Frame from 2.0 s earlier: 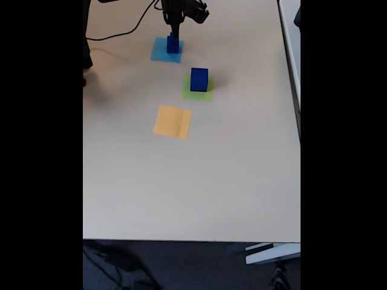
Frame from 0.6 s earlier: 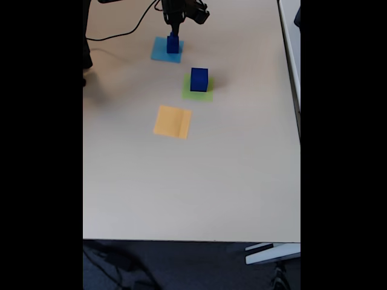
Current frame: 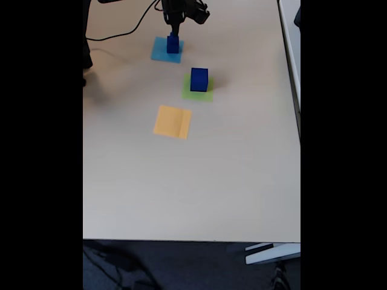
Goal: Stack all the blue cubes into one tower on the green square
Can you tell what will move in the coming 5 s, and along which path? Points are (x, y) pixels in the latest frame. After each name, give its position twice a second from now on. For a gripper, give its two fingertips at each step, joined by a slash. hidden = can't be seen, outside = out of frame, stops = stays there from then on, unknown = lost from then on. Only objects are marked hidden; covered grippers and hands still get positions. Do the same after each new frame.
gripper: (177, 31)/(177, 33) (177, 31)/(178, 32) (185, 29)/(185, 30) (196, 45)/(196, 46) (202, 60)/(202, 61) (202, 64)/(203, 65) (203, 66)/(203, 68) (203, 69)/(203, 71) (203, 70)/(203, 71) (204, 70)/(204, 73) (214, 65)/(217, 74)

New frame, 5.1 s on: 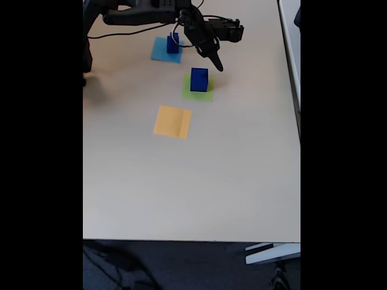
gripper: (219, 59)/(222, 69) (211, 9)/(214, 23) (187, 12)/(186, 28) (181, 21)/(180, 36) (183, 25)/(182, 38) (180, 25)/(179, 36) (180, 32)/(179, 43) (180, 33)/(180, 41) (181, 32)/(180, 40) (178, 35)/(178, 42) (177, 35)/(177, 40)

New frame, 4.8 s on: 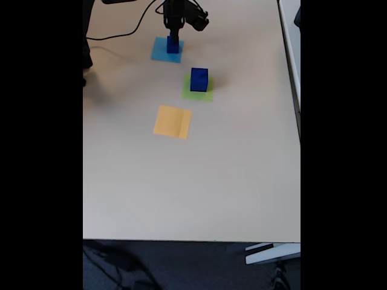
small blue cube: (174, 37) (175, 38) (174, 35) (177, 50) (177, 67) (177, 82) (173, 97) (173, 107) (175, 113) (176, 117) (175, 118)
gripper: (177, 35)/(177, 42) (178, 36)/(178, 41) (178, 32)/(178, 37) (179, 47)/(179, 52) (184, 64)/(185, 68) (182, 81)/(182, 85) (177, 93)/(177, 97) (175, 106)/(174, 111) (179, 110)/(178, 115) (179, 113)/(179, 118) (179, 114)/(178, 119)

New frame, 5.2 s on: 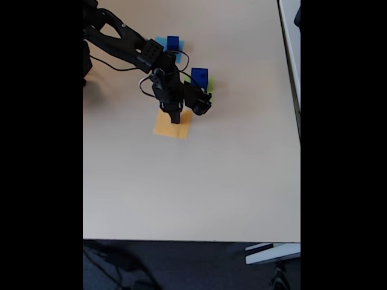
gripper: (180, 114)/(179, 120) (181, 115)/(180, 123) (190, 110)/(190, 123) (198, 99)/(198, 109) (210, 73)/(212, 82) (210, 56)/(212, 66) (204, 59)/(205, 69) (203, 59)/(204, 68) (199, 61)/(200, 72) (207, 65)/(209, 76) (209, 69)/(209, 83)

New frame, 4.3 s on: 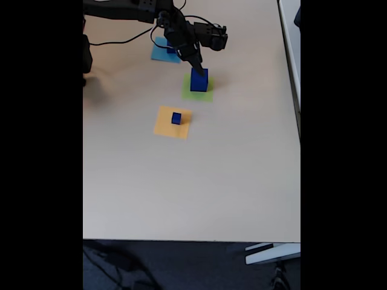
gripper: (204, 63)/(205, 74) (209, 68)/(210, 80) (211, 70)/(211, 84) (210, 71)/(208, 84) (209, 76)/(208, 88) (209, 75)/(208, 86) (208, 76)/(207, 83) (207, 77)/(207, 79) (208, 78)/(208, 80) (201, 77)/(201, 79) (191, 83)/(191, 85)

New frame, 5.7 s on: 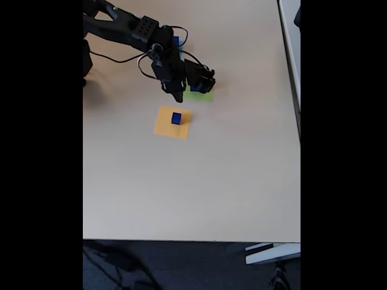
gripper: (183, 97)/(183, 99) (183, 106)/(183, 107) (182, 109)/(182, 111) (181, 110)/(181, 111) (180, 113)/(180, 114) (180, 114)/(180, 116) (181, 114)/(181, 116) (181, 115)/(180, 117) (181, 115)/(180, 122) (189, 98)/(189, 109) (209, 41)/(210, 50)

